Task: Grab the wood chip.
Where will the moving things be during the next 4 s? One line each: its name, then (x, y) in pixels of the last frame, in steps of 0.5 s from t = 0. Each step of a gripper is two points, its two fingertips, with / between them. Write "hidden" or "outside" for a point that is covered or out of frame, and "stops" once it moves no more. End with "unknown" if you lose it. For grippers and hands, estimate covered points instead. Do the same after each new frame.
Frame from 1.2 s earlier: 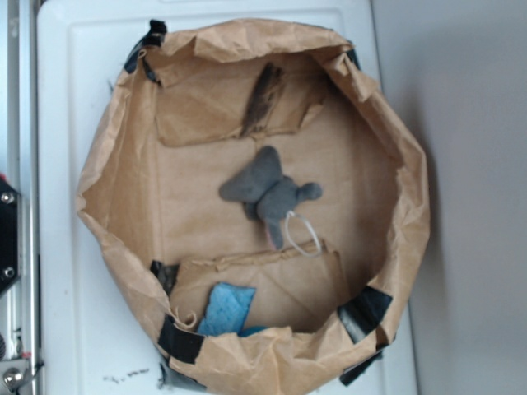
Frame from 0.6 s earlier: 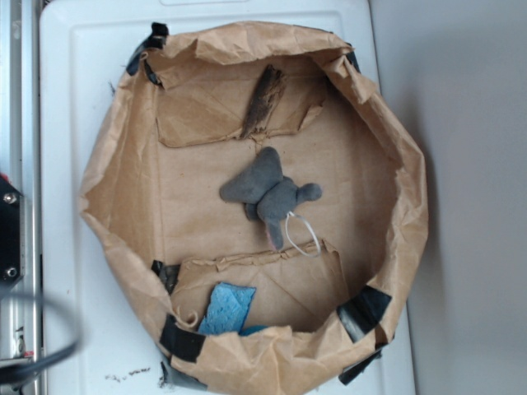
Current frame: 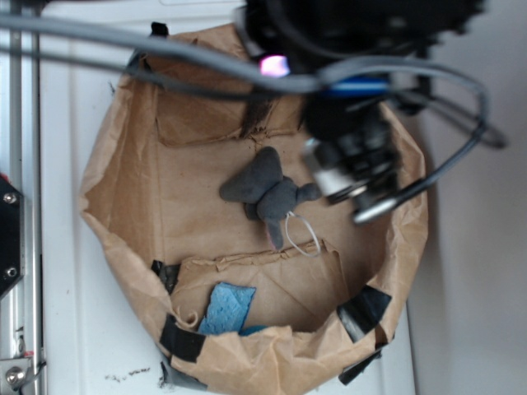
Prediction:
gray plush elephant: (268, 193) (268, 193) (268, 193) (269, 193) (268, 193) (266, 195) (263, 200) (257, 207) (254, 210)
black robot gripper: (255, 49)/(328, 175) (231, 56)/(318, 160) (192, 100)/(279, 183) (227, 122)/(301, 188) (236, 90)/(318, 145) (223, 109)/(287, 161) (231, 126)/(280, 172) (229, 132)/(275, 178) (222, 118)/(271, 165)

